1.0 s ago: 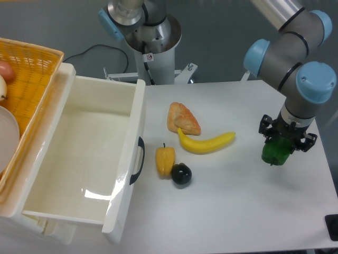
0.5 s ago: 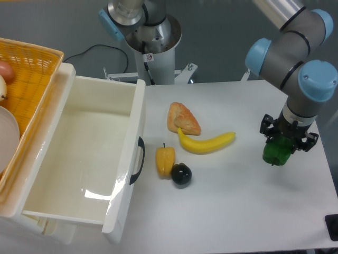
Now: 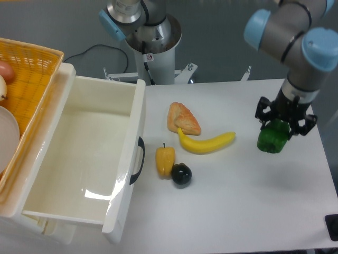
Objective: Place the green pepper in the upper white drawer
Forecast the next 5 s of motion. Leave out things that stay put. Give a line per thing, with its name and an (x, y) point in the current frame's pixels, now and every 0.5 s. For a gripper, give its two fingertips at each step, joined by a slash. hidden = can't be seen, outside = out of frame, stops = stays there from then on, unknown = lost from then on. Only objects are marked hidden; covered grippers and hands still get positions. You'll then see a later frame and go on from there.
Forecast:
green bell pepper: (273, 137) (255, 124) (219, 116) (182, 115) (147, 119) (114, 124) (105, 133) (96, 141) (89, 149) (86, 150) (84, 151)
gripper: (281, 132)/(275, 130) (263, 120)/(256, 118) (228, 110)/(220, 108) (190, 112)/(183, 110) (144, 112)/(136, 110) (126, 124)/(117, 120) (110, 134)/(102, 130) (105, 145)/(97, 141) (102, 147)/(94, 144) (99, 150)/(89, 145) (101, 152)/(84, 143)

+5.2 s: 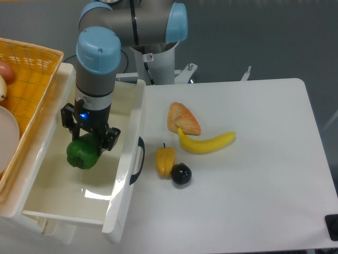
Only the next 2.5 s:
green bell pepper: (83, 151) (94, 160) (105, 171) (103, 173) stops
gripper: (103, 153)/(83, 142) (107, 153)/(81, 139) (107, 153)/(78, 138) (125, 153)/(92, 139) (183, 148)/(147, 140) (255, 160)/(221, 151)

